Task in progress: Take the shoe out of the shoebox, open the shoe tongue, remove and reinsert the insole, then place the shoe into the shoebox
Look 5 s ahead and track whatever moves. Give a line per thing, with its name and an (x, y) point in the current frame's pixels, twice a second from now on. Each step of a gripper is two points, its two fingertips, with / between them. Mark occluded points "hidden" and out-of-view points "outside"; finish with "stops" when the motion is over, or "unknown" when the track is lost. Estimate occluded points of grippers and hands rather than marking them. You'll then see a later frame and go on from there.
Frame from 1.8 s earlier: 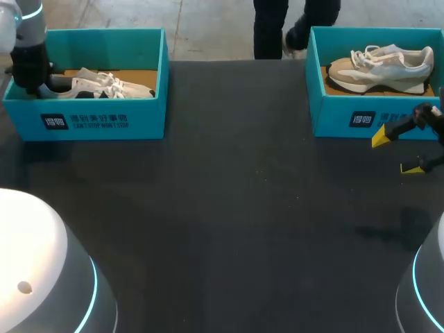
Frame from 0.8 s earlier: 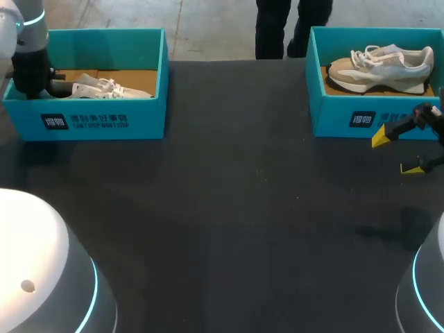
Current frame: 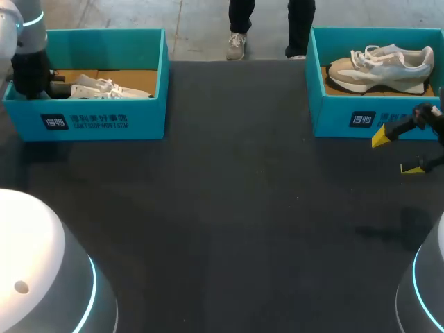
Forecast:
robot's left gripper: (47, 107)/(40, 107) (54, 105)/(33, 105) (59, 92)/(28, 94) (58, 83)/(27, 86) (57, 67)/(25, 69) (51, 51)/(16, 54) (50, 44)/(14, 46) stops
robot's right gripper: (374, 145)/(399, 167) (374, 145)/(399, 167) (374, 145)/(399, 167) (374, 145)/(399, 167) (374, 145)/(399, 167) (374, 145)/(399, 167) (374, 145)/(399, 167) (374, 145)/(399, 167) (373, 124)/(403, 143) (373, 95)/(412, 104) (376, 69)/(416, 69)

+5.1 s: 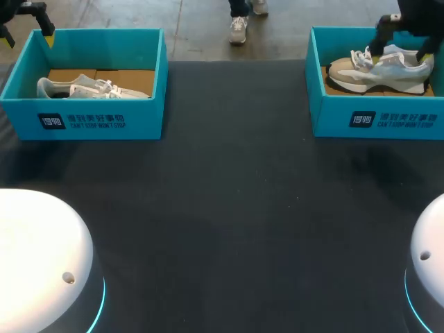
robot's right gripper: (376, 64)/(416, 62) (373, 57)/(412, 55) (373, 57)/(412, 54) (387, 51)/(424, 46) (396, 44)/(431, 37) (410, 32)/outside (410, 31)/(443, 25) (415, 37)/outside (415, 44)/outside (413, 50)/outside (419, 53)/(437, 49)

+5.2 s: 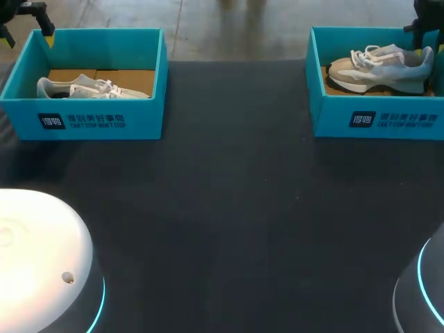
robot's right gripper: (420, 54)/(436, 51) (421, 54)/(436, 51) (419, 57)/(434, 54) (421, 61)/(435, 58) (419, 66)/(433, 64) (421, 65)/(435, 64) (421, 65)/(436, 63) (417, 68)/(438, 65) (417, 71)/(434, 69) (414, 66)/(430, 64) (412, 67)/(437, 65)

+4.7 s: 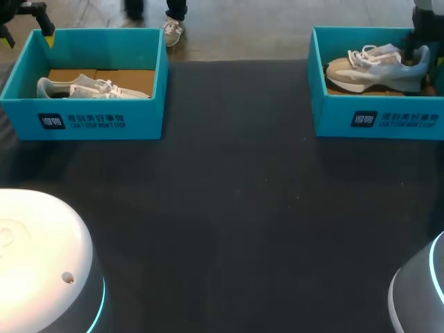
white and beige sneaker: (379, 69) (379, 69) (379, 69) (378, 69) (376, 69) (379, 60) (384, 49) (388, 33) (391, 13) (384, 1) (367, 3)
robot's right gripper: (413, 66)/(434, 64) (412, 69)/(436, 66) (410, 71)/(434, 69) (409, 73)/(430, 72) (417, 73)/(425, 72) (418, 70)/(423, 69) (427, 51)/(433, 50) (440, 29)/outside outside outside outside

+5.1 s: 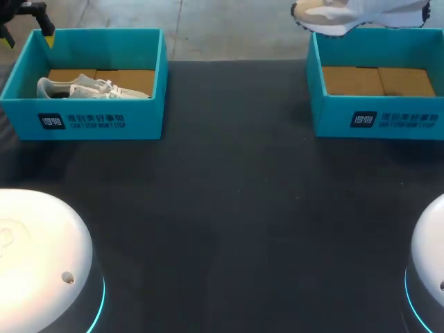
white and beige sneaker: (364, 3) (349, 33) (313, 76) (296, 105) (282, 122) (256, 137) (238, 155) (229, 178) (232, 199) (231, 212) (232, 212)
robot's right gripper: outside (417, 24)/(425, 22) (384, 69)/(392, 68) (363, 104)/(370, 103) (360, 107)/(368, 106) (326, 130)/(333, 129) (304, 148)/(311, 147) (294, 173)/(301, 173) (296, 195)/(303, 194) (293, 207)/(299, 207) (293, 209)/(300, 209)

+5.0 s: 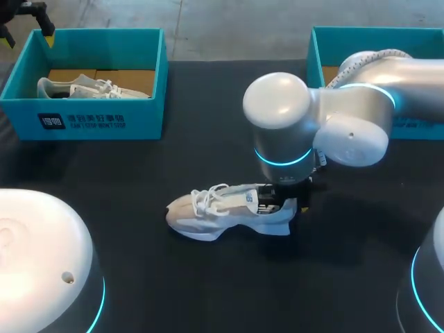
robot's right gripper: (293, 209)/(300, 209) (281, 204)/(313, 202) (273, 185)/(312, 183) (283, 166)/(325, 162) (300, 166)/(341, 156) (313, 166)/(346, 147) (328, 167)/(357, 151) (333, 159)/(359, 140) (351, 166)/(363, 135) (372, 186)/(368, 150) (371, 201)/(365, 163)

